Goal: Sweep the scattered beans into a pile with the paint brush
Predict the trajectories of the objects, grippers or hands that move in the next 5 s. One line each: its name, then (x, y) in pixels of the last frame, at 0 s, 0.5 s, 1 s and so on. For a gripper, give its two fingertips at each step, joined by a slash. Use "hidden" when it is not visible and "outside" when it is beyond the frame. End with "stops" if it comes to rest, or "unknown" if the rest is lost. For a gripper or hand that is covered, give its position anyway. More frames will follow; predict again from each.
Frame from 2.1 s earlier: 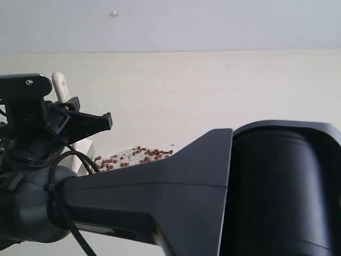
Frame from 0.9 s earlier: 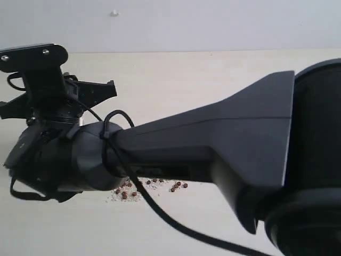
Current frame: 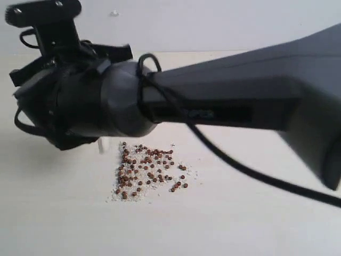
wide paint brush: (88, 99) (76, 95) (111, 192) (86, 177) (115, 176) (128, 169) (132, 145) (119, 140) (149, 153) (178, 167) (177, 149)
robot's right gripper: (74, 50)/(81, 48) (9, 48)/(16, 41) (48, 178)/(51, 168) (37, 146)/(43, 138) (77, 143)/(82, 137) (89, 138)/(93, 132) (101, 110)/(105, 106) (84, 105)/(88, 100) (146, 114)/(147, 109) (152, 148)/(151, 143) (140, 122)/(139, 118)

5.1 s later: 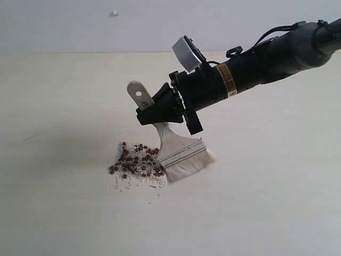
wide paint brush: (175, 144) (176, 125) (174, 85) (198, 75) (216, 128) (193, 141) (183, 133) (174, 126) (165, 130) (163, 114) (147, 109)
robot's right gripper: (139, 119)/(138, 115) (136, 93)/(137, 90) (129, 44)/(131, 41) (167, 31)/(173, 27) (191, 80)/(197, 77) (165, 98)/(171, 95) (135, 102)/(141, 100) (156, 72)/(162, 70) (148, 83)/(154, 81) (147, 71)/(153, 69) (87, 65)/(90, 59)

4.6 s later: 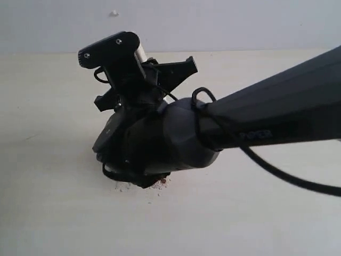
wide paint brush: (163, 109) (143, 109) (124, 109) (111, 113) (112, 117) (103, 100) (97, 111) (99, 150) (106, 151) (112, 153) (121, 152)
robot's right gripper: (145, 66)/(151, 63) (69, 68)/(71, 61) (51, 84)/(50, 76) (76, 104)/(76, 98) (76, 111)/(76, 106) (60, 66)/(61, 60) (91, 62)/(95, 62) (80, 101)/(85, 99) (94, 94)/(99, 93) (96, 105)/(101, 104) (113, 102)/(118, 101)

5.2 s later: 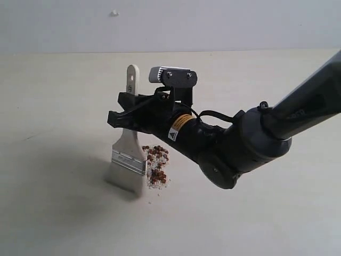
wide paint brush: (128, 147) (124, 132) (132, 115) (203, 112) (274, 109) (254, 141) (247, 172) (251, 177) (252, 171) stops
robot's right gripper: (121, 97)/(126, 97) (112, 81)/(118, 80) (107, 64)/(113, 62) (170, 48)/(176, 46) (238, 63)/(243, 63) (214, 103)/(218, 104) (217, 132)/(222, 133) (224, 136)/(229, 137) (236, 105)/(253, 108) (281, 122)/(281, 122) (293, 117)/(293, 117)

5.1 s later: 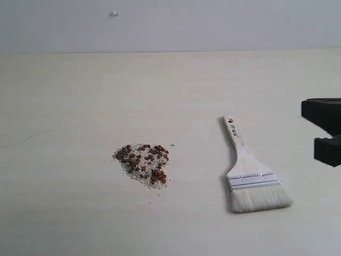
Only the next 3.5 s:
robot's right gripper: (303, 109)/(303, 109) outside outside outside stops

